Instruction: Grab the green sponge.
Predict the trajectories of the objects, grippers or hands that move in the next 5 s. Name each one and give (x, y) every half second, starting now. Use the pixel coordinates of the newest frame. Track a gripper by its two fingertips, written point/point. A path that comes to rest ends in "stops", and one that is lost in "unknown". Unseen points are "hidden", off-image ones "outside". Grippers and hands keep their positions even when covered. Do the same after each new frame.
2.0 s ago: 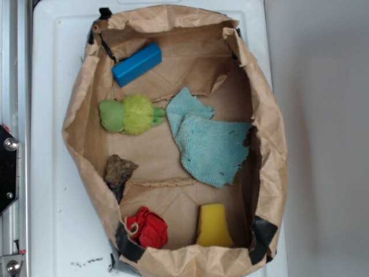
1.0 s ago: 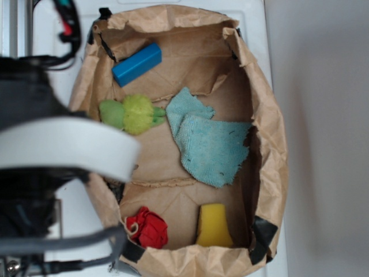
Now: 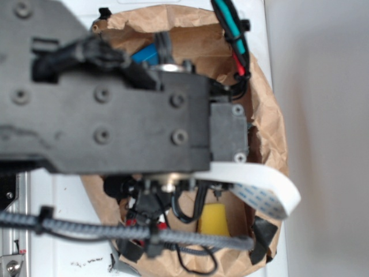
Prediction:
red crumpled cloth: (147, 229) (147, 229) (147, 229) (147, 229) (149, 233) (151, 238) (151, 241) hidden hidden hidden (161, 234)
black robot gripper: (144, 138)/(193, 138) (147, 143)/(196, 143) (167, 138)/(216, 141) (180, 157)/(229, 161) (169, 188)/(218, 191) (161, 206)/(210, 208) (164, 208)/(213, 208) (182, 215)/(229, 212) (200, 222)/(246, 215) (197, 221)/(244, 212) (190, 219)/(238, 211)

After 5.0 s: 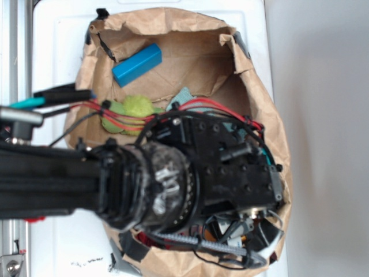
yellow and green sponge: (213, 227) (212, 229) (210, 230) (210, 230) (210, 230) (208, 231) (206, 232) stops
red crumpled cloth: (161, 234) (162, 234) (163, 234) (161, 234) (160, 234) (157, 235) (155, 237) (155, 238) (155, 238) (157, 238) (159, 238)
black robot gripper: (190, 219)/(238, 211) (186, 219)/(234, 209) (182, 218)/(229, 208) (182, 218)/(229, 209) (180, 218)/(228, 211) (178, 219)/(226, 212) (176, 220)/(224, 212) (174, 220)/(223, 212) (173, 220)/(222, 212) (177, 223)/(223, 216) (180, 225)/(224, 218)

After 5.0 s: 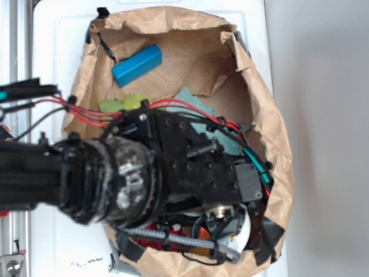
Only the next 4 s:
yellow and green sponge: (205, 233) (205, 233) (205, 233) (205, 233) (205, 233) (206, 224) (206, 215) hidden hidden
red crumpled cloth: (159, 238) (161, 238) hidden hidden hidden hidden (150, 235) (149, 233) (148, 232)
black robot gripper: (180, 225)/(224, 218) (185, 229)/(225, 220) (189, 232)/(224, 224) (190, 232)/(221, 224) (191, 231)/(219, 224) (192, 220)/(219, 215) (193, 209)/(220, 207) (181, 180)/(210, 179) (170, 151)/(199, 151)

